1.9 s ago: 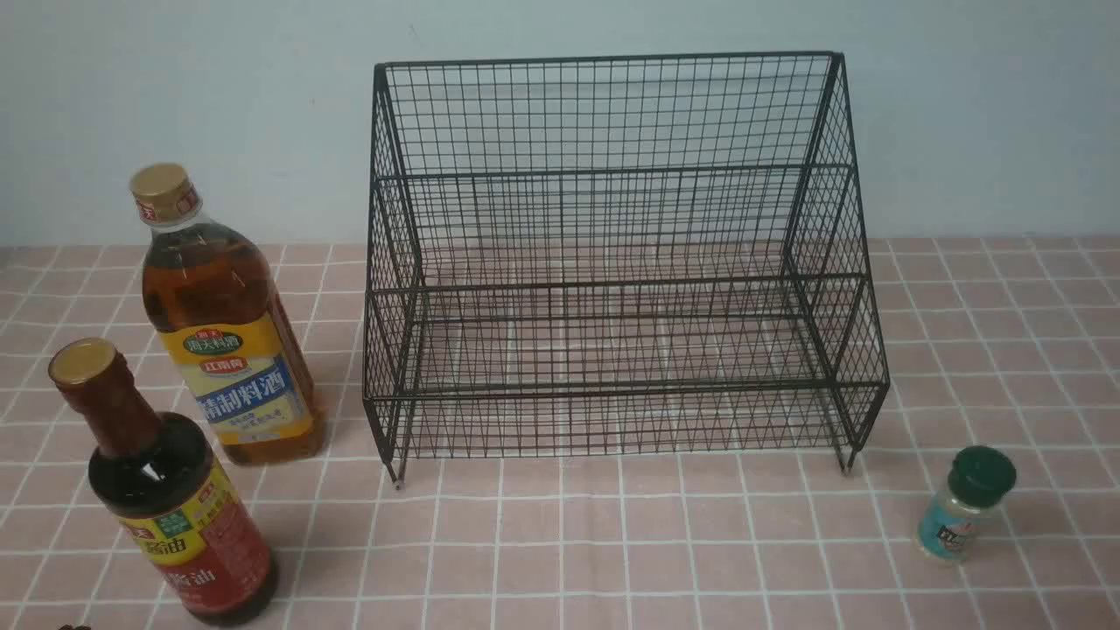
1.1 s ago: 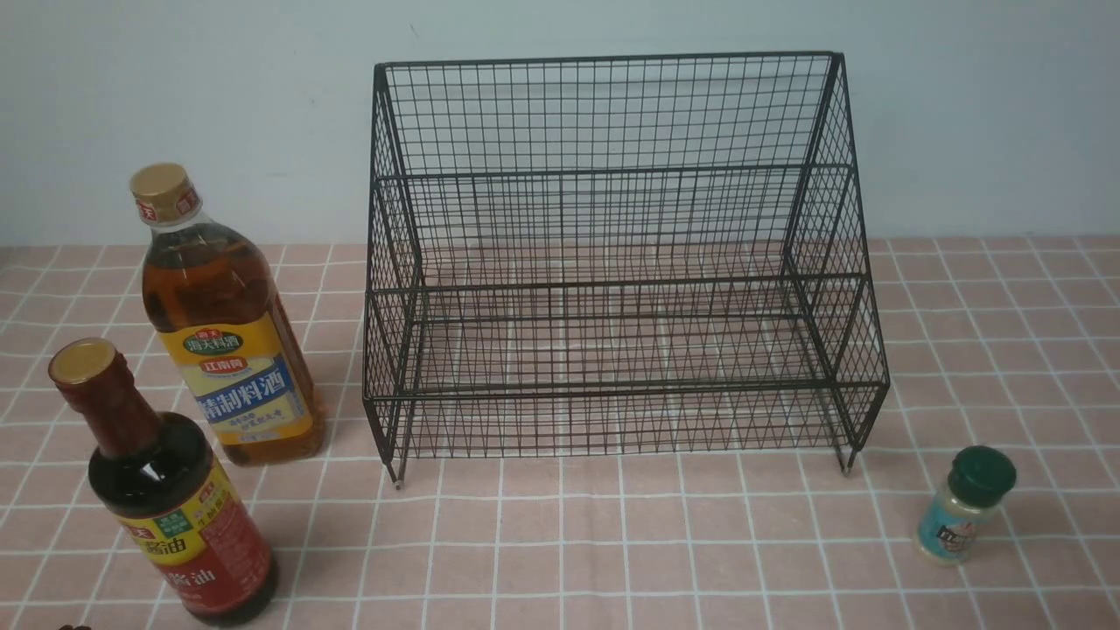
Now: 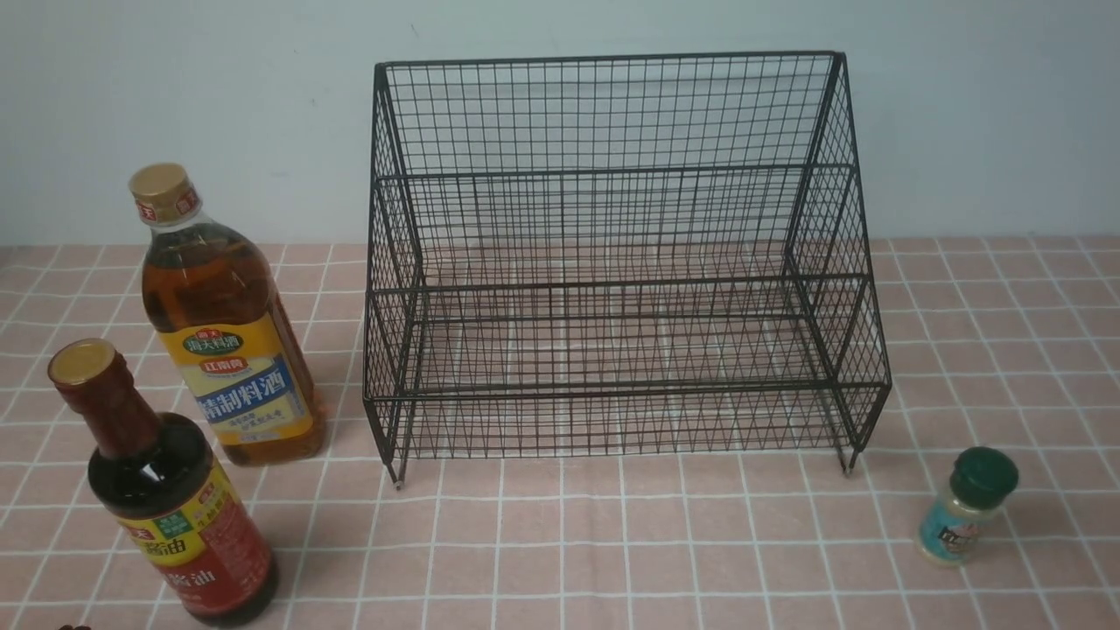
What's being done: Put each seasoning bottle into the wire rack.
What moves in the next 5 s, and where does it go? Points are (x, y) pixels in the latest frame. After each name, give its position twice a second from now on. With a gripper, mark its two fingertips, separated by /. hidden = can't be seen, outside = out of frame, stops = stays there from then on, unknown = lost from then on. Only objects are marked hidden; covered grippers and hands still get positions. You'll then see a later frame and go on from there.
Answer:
small green-capped spice jar: (964, 504) (964, 504) (964, 504) (965, 504) (974, 483) (1005, 378) (967, 282) (821, 276) (773, 313) (763, 338) (762, 340)
robot's right gripper: outside outside (987, 386)/(1039, 375) (972, 442)/(1066, 429) (947, 496)/(1004, 486) (1010, 360)/(1073, 348) (954, 251)/(1014, 234) (790, 257)/(837, 237) (746, 306)/(787, 283) (734, 332)/(773, 310) (734, 333)/(774, 309)

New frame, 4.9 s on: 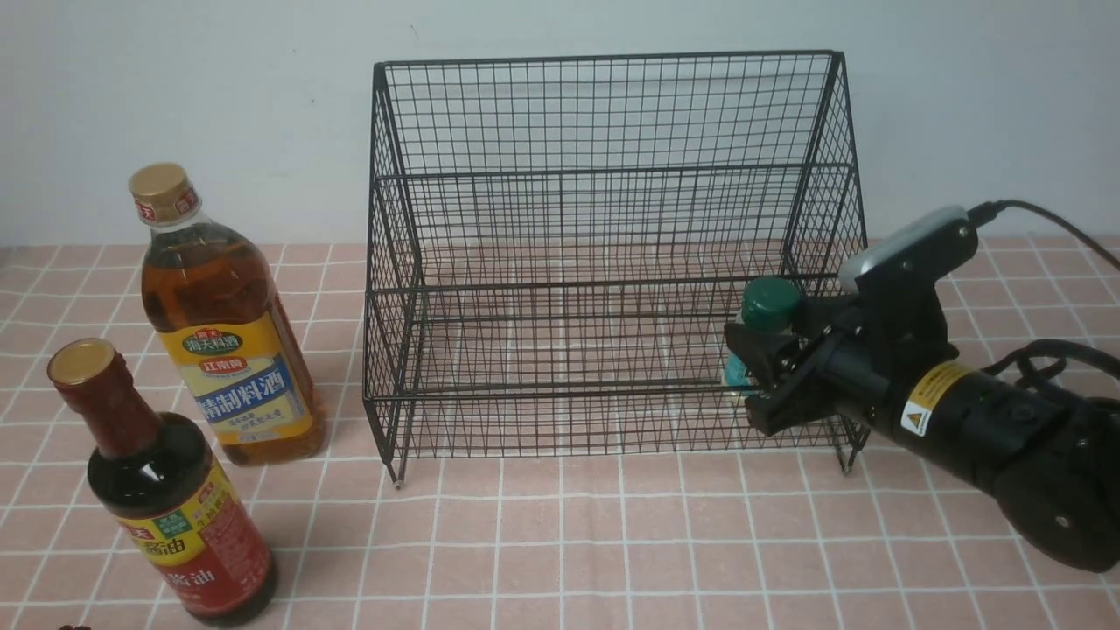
robot's left gripper: outside outside outside outside outside outside outside outside outside outside (36, 554)/(36, 554)
robot's right gripper: (733, 332)/(774, 308) (722, 341)/(778, 309) (744, 319)/(812, 283) (939, 194)/(995, 172) outside outside outside outside outside stops

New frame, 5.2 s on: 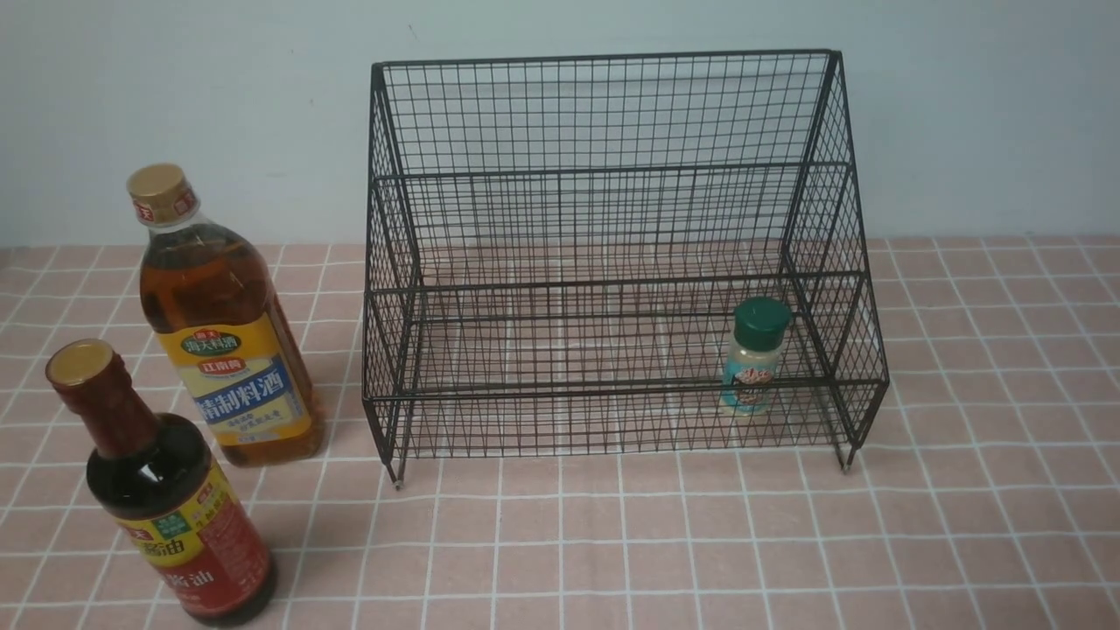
dark soy sauce bottle: (171, 497) (171, 497) (171, 497) (184, 492) (213, 303) (251, 106) (451, 116) (477, 169) (485, 222) (507, 240) (514, 244)
robot's left gripper: outside outside/(23, 355) (58, 313)/(172, 311) (140, 330)/(197, 328) (159, 89)/(203, 93) outside outside outside (525, 88)/(557, 93) (541, 110)/(577, 116) (511, 16)/(573, 28)

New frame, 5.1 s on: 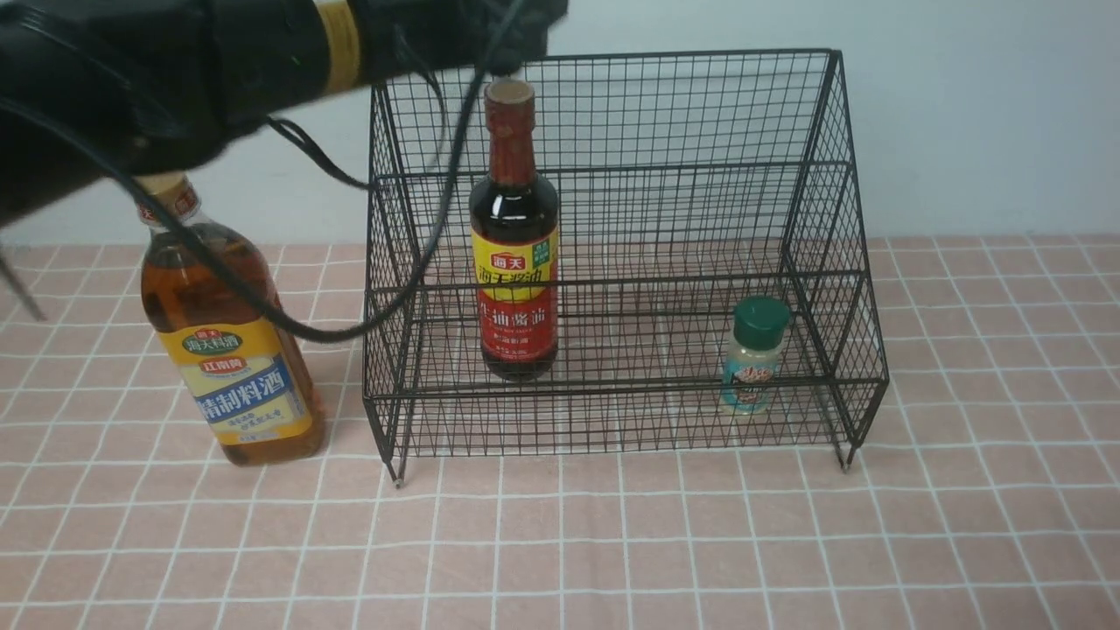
amber cooking wine bottle: (222, 327) (222, 327) (222, 327) (222, 327) (222, 327) (222, 327) (222, 327) (222, 327) (222, 327) (228, 250) (238, 105)
robot's left gripper: outside outside outside outside outside (80, 108)/(80, 108) (112, 112)/(180, 117) (137, 170)/(237, 167) (173, 169)/(219, 167) (144, 49)/(197, 51) outside

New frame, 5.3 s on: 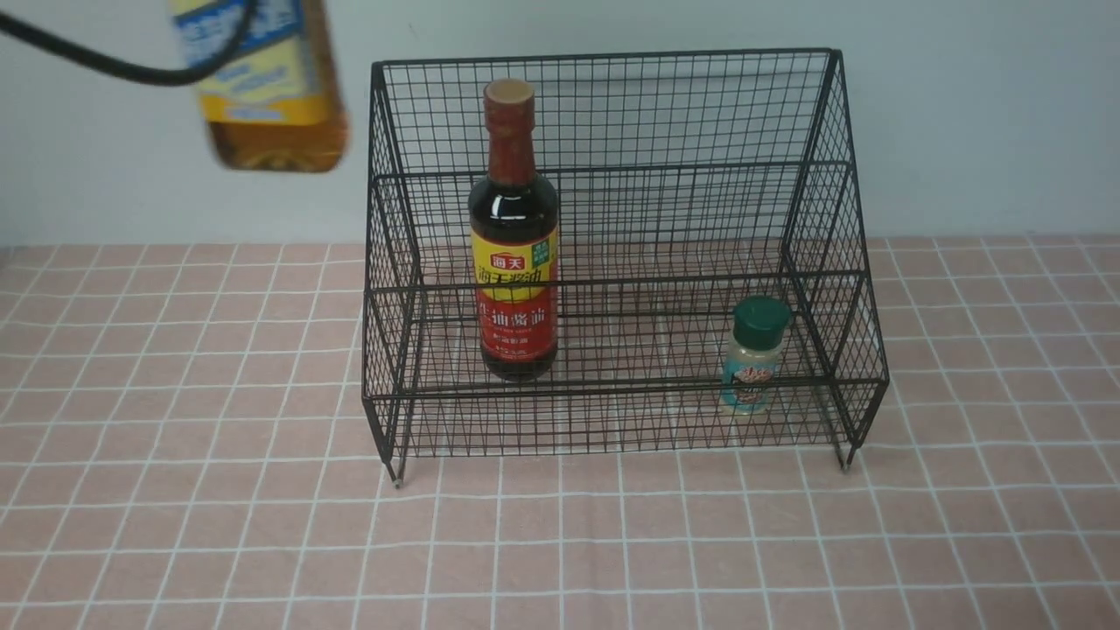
amber cooking wine bottle: (245, 9) (361, 7) (418, 36) (436, 83) (454, 131) (460, 154) (462, 160) (466, 161) stops
robot's left gripper: outside outside outside outside outside (464, 21)/(503, 28) (466, 29)/(505, 35) outside outside outside outside

